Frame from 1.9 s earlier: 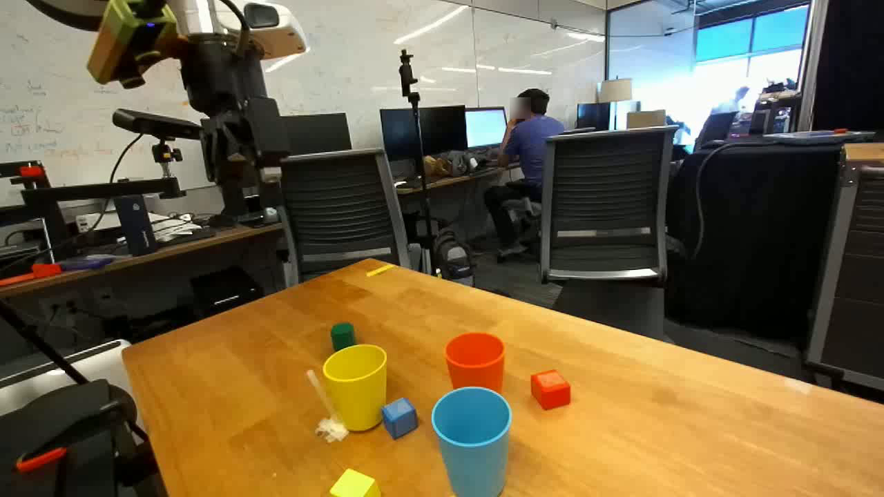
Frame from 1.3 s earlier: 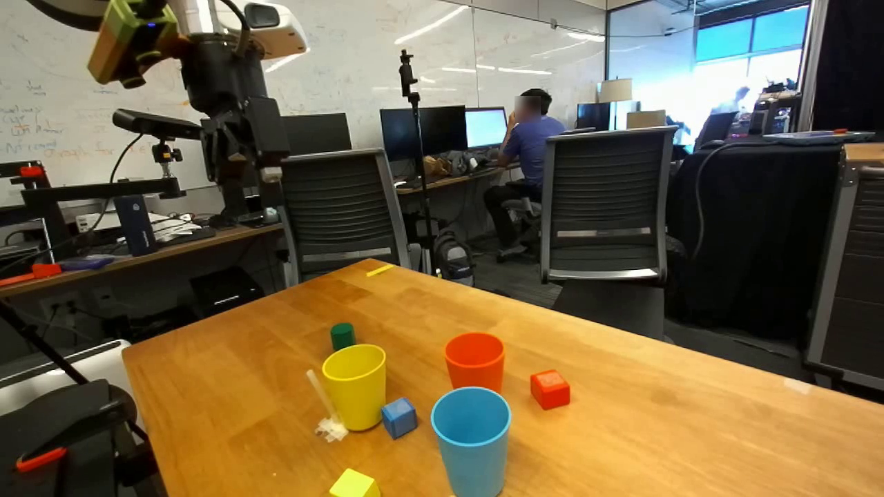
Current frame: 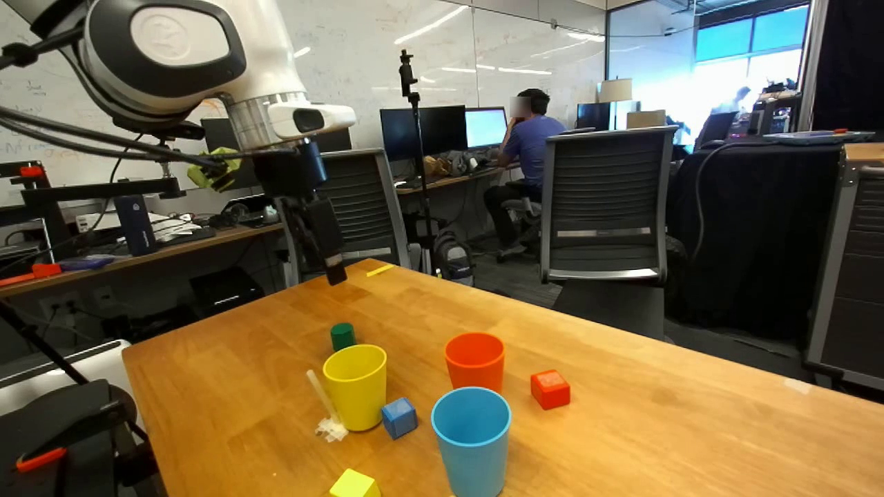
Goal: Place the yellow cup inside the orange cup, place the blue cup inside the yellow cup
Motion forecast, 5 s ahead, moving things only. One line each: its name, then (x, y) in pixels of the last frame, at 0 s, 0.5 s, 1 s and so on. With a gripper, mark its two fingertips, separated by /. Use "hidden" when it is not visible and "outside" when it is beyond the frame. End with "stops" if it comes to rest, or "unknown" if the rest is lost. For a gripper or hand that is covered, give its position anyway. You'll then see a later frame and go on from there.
yellow cup: (356, 388) (356, 388) (356, 388) (356, 388) (357, 388) (359, 386) (384, 358) (427, 309) (450, 291) (463, 305) (466, 320)
gripper: (339, 281)/(318, 268) (345, 333)/(327, 311) (357, 352)/(338, 327) (360, 369)/(341, 343) (357, 374)/(350, 363) (353, 372)/(352, 371) (379, 347)/(378, 346) (424, 291)/(422, 290) (447, 275)/(446, 274) (461, 296)/(460, 295) (462, 313)/(461, 312)

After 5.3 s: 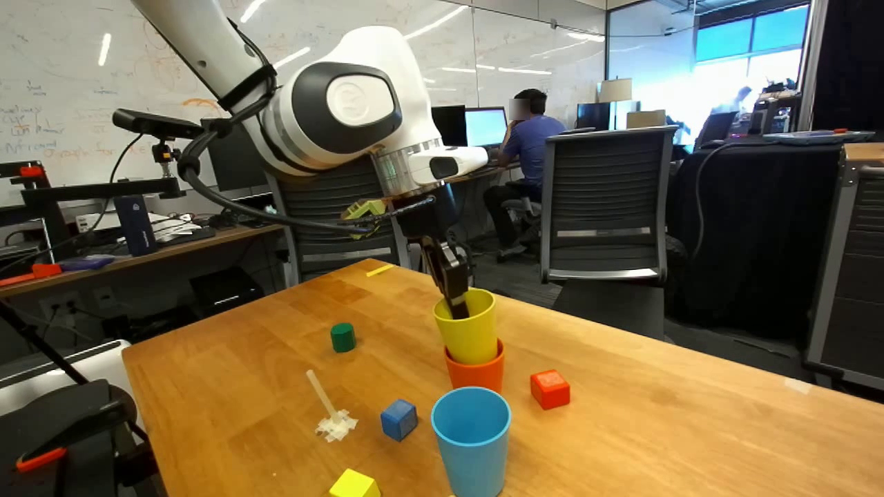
yellow cup: (467, 329) (474, 360) stops
gripper: (462, 318)/(461, 317) (466, 348)/(458, 337) (472, 346)/(453, 321) (475, 305)/(455, 283) (453, 270)/(433, 250) (442, 285)/(431, 258) (442, 353)/(439, 304) (448, 459)/(445, 386) (473, 488)/(468, 405) outside/(481, 416) outside/(484, 421)

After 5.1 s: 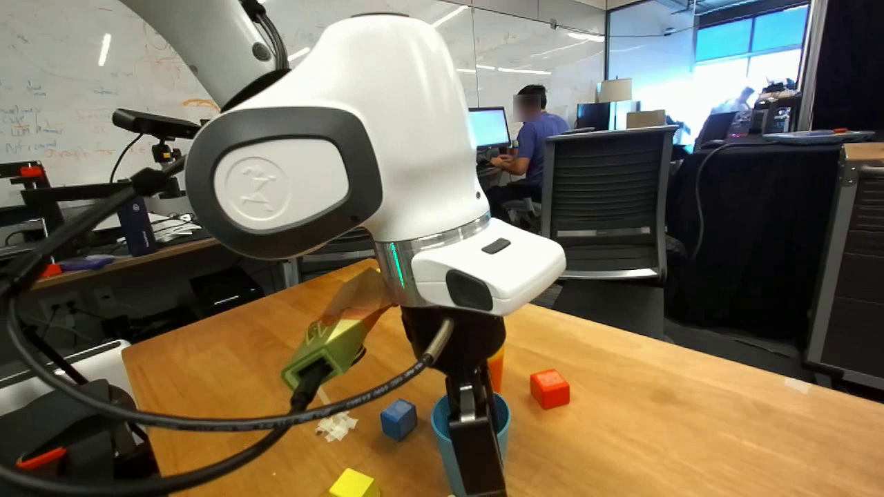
blue cup: (472, 443) (478, 441) (484, 438) (489, 398) (494, 352) (500, 305) (491, 298) (482, 292) stops
gripper: outside/(484, 426) (490, 477)/(486, 449) (491, 459)/(490, 454) (498, 463)/(497, 458) (526, 436)/(524, 431) (513, 320)/(511, 316) (479, 240)/(478, 238) (479, 266)/(478, 264) (484, 297)/(484, 294) stops

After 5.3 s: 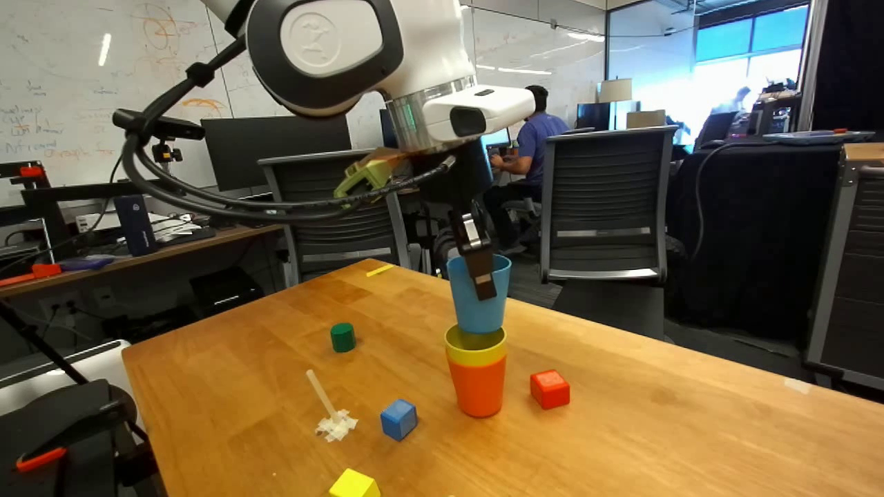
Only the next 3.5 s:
blue cup: (479, 293) (478, 302) (477, 311) (477, 321) (478, 337) (478, 347) stops
gripper: (488, 297)/(487, 295) (479, 305)/(479, 303) (471, 320)/(470, 318) (484, 328)/(483, 326) (486, 353)/(485, 350) (484, 355)/(480, 340) (479, 343)/(468, 304) (469, 297)/(450, 260)

